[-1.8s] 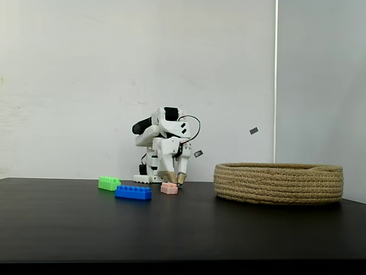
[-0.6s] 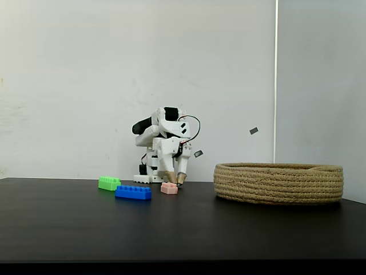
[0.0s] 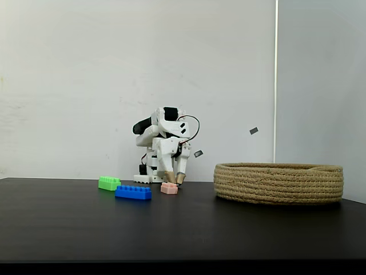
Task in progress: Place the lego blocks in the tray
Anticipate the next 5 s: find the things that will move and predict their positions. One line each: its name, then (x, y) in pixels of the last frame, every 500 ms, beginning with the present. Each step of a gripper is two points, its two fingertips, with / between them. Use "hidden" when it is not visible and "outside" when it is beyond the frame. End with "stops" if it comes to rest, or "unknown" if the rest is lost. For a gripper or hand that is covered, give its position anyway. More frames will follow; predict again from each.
blue lego block: (133, 192) (133, 192) (133, 192) (133, 192) (133, 192) (133, 192) (133, 192) (145, 181) (164, 163) hidden hidden
gripper: (175, 189)/(176, 189) (173, 187)/(173, 187) (174, 164)/(177, 161) (163, 149)/(167, 123) (141, 166)/(134, 137) (132, 196)/(106, 177) (138, 199)/(98, 182) (139, 210)/(132, 208) (166, 167)/(163, 164) (251, 144)/(254, 138) (240, 155)/(249, 132)

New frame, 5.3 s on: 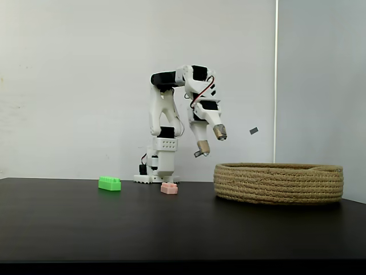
pink lego block: (169, 188) (169, 188) (169, 188) (162, 188) (201, 152) (244, 137) hidden hidden hidden hidden hidden
gripper: (206, 155)/(218, 139) (162, 175)/(184, 172) (157, 195)/(187, 193) (162, 197)/(169, 197) (199, 162)/(204, 162) (260, 138)/(264, 133) (257, 150)/(267, 131) (194, 169)/(201, 160) (158, 175)/(125, 166) (138, 182)/(96, 174) (131, 193)/(91, 184)

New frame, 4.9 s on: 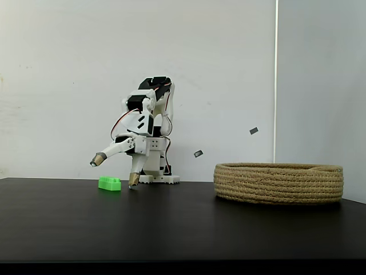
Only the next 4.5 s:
green lego block: (110, 183) (114, 182) (129, 181) (200, 136) (245, 134) (259, 169) hidden hidden hidden hidden
gripper: (133, 191)/(92, 183) (127, 201)/(117, 200) (140, 191)/(133, 190) (212, 139)/(210, 135) (253, 131)/(253, 123) (266, 128)/(264, 103) (217, 125)/(217, 124) (175, 143)/(175, 143) (170, 169)/(170, 169) (169, 168)/(169, 168)

